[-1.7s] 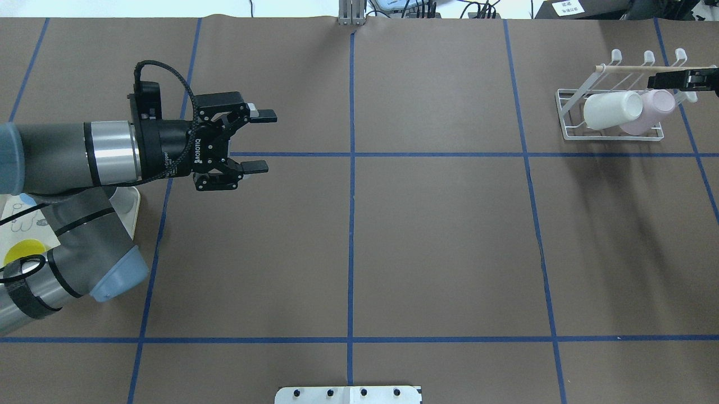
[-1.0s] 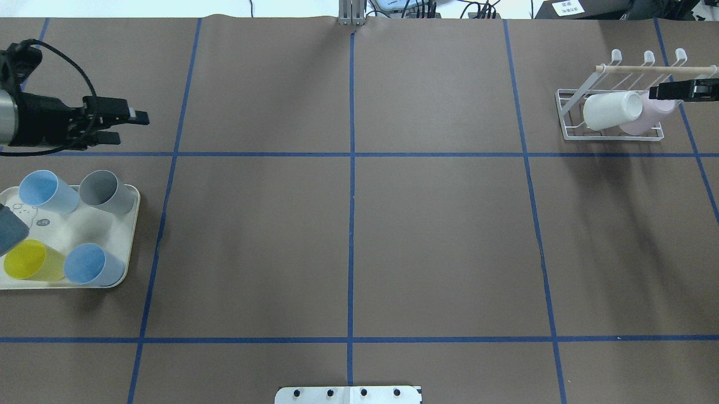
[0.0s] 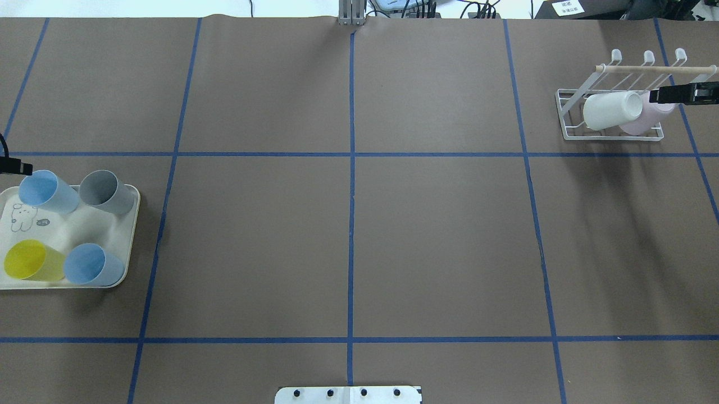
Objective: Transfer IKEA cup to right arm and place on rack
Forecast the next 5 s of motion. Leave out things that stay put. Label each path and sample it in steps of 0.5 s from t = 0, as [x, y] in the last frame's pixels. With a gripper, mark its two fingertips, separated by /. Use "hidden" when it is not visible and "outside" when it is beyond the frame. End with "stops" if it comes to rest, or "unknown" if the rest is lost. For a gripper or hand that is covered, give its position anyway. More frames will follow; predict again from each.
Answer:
light blue cup: [48, 192] [48, 192] [49, 192] [49, 191] [63, 157] [78, 121] [150, 93] [263, 106] [332, 112] [370, 108] [371, 101]
robot's left gripper: outside/[28, 177] [1, 182]/[34, 182] [19, 189]/[38, 189] [31, 191]/[32, 191] [11, 165]/[12, 165] [38, 131]/[38, 130] [127, 105]/[127, 105] [246, 122]/[247, 121] [330, 141]/[330, 139] [351, 136]/[351, 134] [353, 131]/[353, 130]
robot's right gripper: [651, 98]/[694, 97] [650, 100]/[693, 99] [650, 100]/[693, 99] [648, 100]/[690, 99] [634, 105]/[675, 103] [613, 119]/[649, 114] [570, 115]/[595, 125] [514, 82]/[528, 116] [483, 65]/[492, 113] [467, 54]/[468, 114] [457, 67]/[449, 129]

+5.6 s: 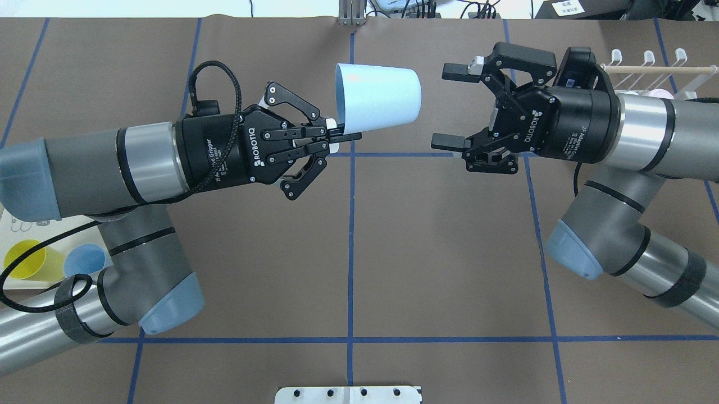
light blue cup: [377, 98] [389, 102] [397, 108] [402, 114] [403, 118] [429, 114] [476, 105] [522, 96] [578, 87] [642, 78] [694, 75]
robot's left gripper: [359, 131]/[359, 129] [370, 138]/[370, 136] [379, 144]/[378, 142] [382, 148]/[382, 146] [382, 150]/[382, 149] [382, 164]/[380, 137] [359, 177]/[353, 106] [345, 179]/[342, 112] [345, 183]/[344, 120] stops
robot's right gripper: [441, 75]/[431, 138] [430, 75]/[420, 140] [428, 75]/[418, 139] [423, 78]/[413, 142] [418, 81]/[408, 141] [412, 86]/[405, 133] [438, 74]/[430, 117] [510, 81]/[513, 106] [600, 61]/[618, 73] [677, 55]/[707, 54] [701, 67]/outside

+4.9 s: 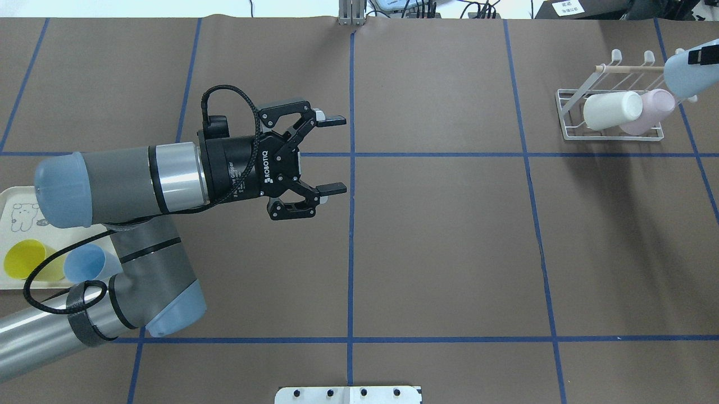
light blue cup: [691, 72] [700, 84] [699, 86] [695, 91] [689, 101] [683, 109] stops
robot's left gripper: [345, 185]/[345, 124] [347, 186]/[348, 126] [348, 186]/[349, 126] [348, 185]/[349, 126] [348, 185]/[348, 126] [334, 180]/[339, 128] [294, 177]/[306, 143] [279, 179]/[292, 148] [243, 162]/[260, 137] [169, 149]/[194, 140] [86, 123]/[116, 120]
robot's right gripper: [700, 65]/outside [698, 69]/outside [694, 73]/outside [690, 79]/outside [687, 85]/[718, 80] [677, 87]/outside [683, 73]/outside outside outside outside outside

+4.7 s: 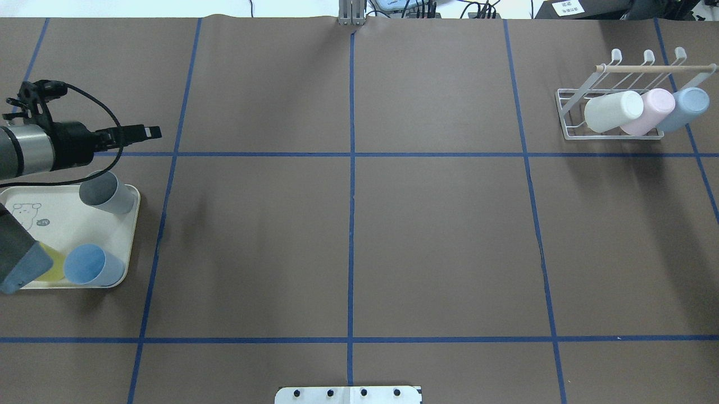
yellow cup: [34, 261] [34, 261] [34, 261] [34, 261] [34, 261] [34, 261] [34, 261] [30, 258] [20, 238] [59, 166] [162, 90]
robot's left gripper: [130, 137]/[157, 131] [46, 110]/[78, 109] outside/[17, 112] outside outside/[20, 230] outside/[30, 253] outside/[28, 265] [15, 269]/[18, 269] outside [31, 168]/[32, 167] [147, 103]/[148, 102]
robot's right gripper: outside outside outside outside [689, 63]/outside [678, 70]/outside [673, 74]/[716, 69] [669, 78]/[711, 72] [653, 85]/[694, 78] [599, 101]/[635, 98] [513, 103]/[544, 120]

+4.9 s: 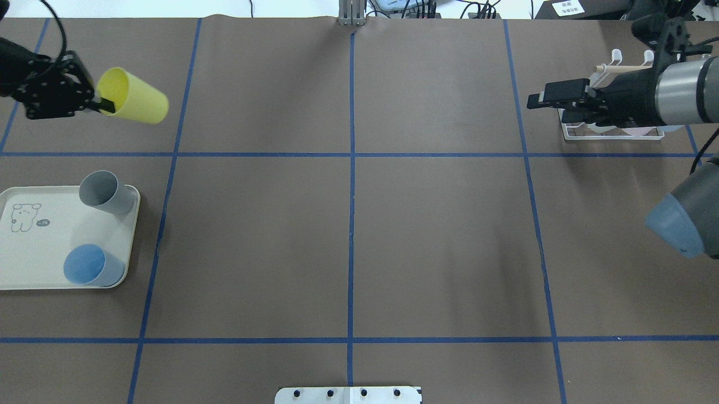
yellow cup: [133, 97] [254, 71] [301, 57] [316, 56] [324, 67] [340, 90] [348, 100] [352, 104] [361, 103] [371, 101] [419, 96]
robot's left gripper: [111, 112]/[112, 111] [243, 92]/[244, 90] [293, 83]/[293, 81] [308, 84]/[308, 82] [315, 95]/[315, 93] [330, 118]/[330, 116] [339, 132]/[340, 130] [341, 132]/[341, 130] [342, 134]/[342, 129] [328, 156]/[330, 97] [313, 145]/[314, 84]
robot's right gripper: [535, 103]/[567, 114] [457, 97]/[484, 132] [402, 83]/[414, 135] [377, 67]/[380, 128] [368, 69]/[367, 131] [365, 71]/[364, 133] [366, 72]/[365, 134] [365, 72]/[364, 132] [362, 76]/[361, 121] [366, 72]/[364, 117] [415, 71]/[425, 102]

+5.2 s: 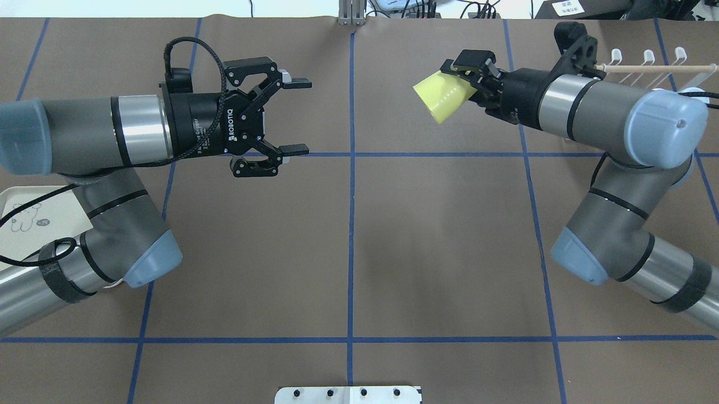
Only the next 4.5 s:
yellow cup: [445, 94] [552, 58] [581, 45] [601, 35] [614, 31] [617, 35] [618, 51] [612, 64] [606, 70] [606, 70]
robot's left gripper: [308, 146]/[310, 86] [304, 147]/[307, 90] [303, 150]/[306, 95] [302, 153]/[306, 99] [303, 154]/[306, 99] [303, 154]/[306, 99] [302, 154]/[306, 99] [276, 156]/[282, 108] [189, 143]/[202, 111] [117, 132]/[142, 122]
robot's right gripper: [438, 68]/[454, 93] [540, 40]/[567, 51] outside outside [609, 7]/[643, 11] [613, 15]/[647, 19] [617, 23]/[651, 27] [606, 26]/[650, 32] [598, 20]/[644, 28] [573, 39]/[616, 50]

